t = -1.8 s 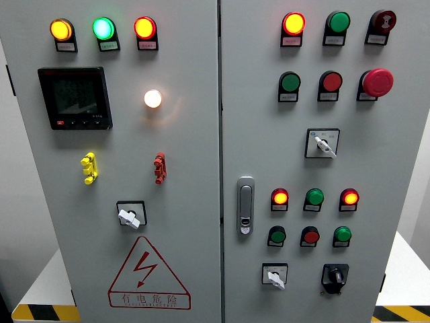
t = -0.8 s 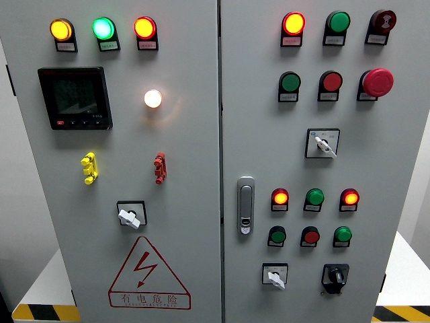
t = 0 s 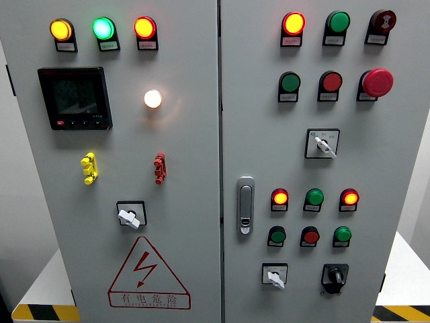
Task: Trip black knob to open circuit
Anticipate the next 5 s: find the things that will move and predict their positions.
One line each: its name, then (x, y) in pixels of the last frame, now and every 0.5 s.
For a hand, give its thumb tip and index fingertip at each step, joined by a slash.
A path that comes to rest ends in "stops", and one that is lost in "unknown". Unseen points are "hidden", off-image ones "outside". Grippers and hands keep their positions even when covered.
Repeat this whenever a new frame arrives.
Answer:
right robot hand: outside outside outside outside outside outside outside outside (355, 322)/(354, 304) (353, 322)/(350, 299) (351, 322)/(346, 294)

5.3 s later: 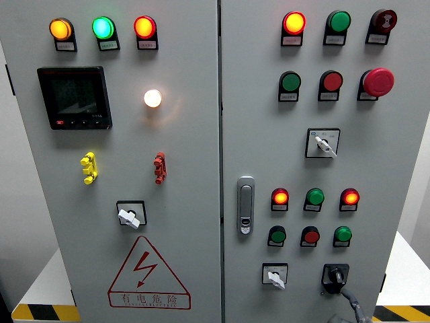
right robot hand: (350, 322)/(343, 291) (350, 322)/(342, 290) (349, 322)/(342, 290) (348, 322)/(341, 291) (346, 322)/(339, 291) (344, 322)/(338, 289) (342, 322)/(336, 289) (341, 322)/(335, 289) stops

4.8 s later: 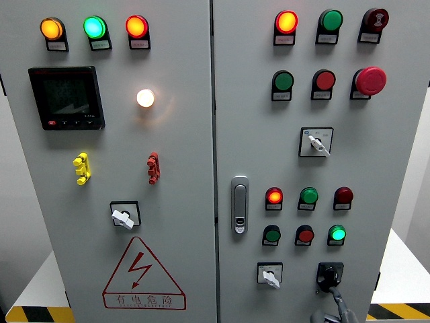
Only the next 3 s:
right robot hand: (339, 321)/(331, 289) (339, 322)/(331, 290) (344, 322)/(335, 291) (350, 322)/(341, 291) (356, 322)/(350, 294) (362, 322)/(358, 305) (368, 322)/(365, 317)

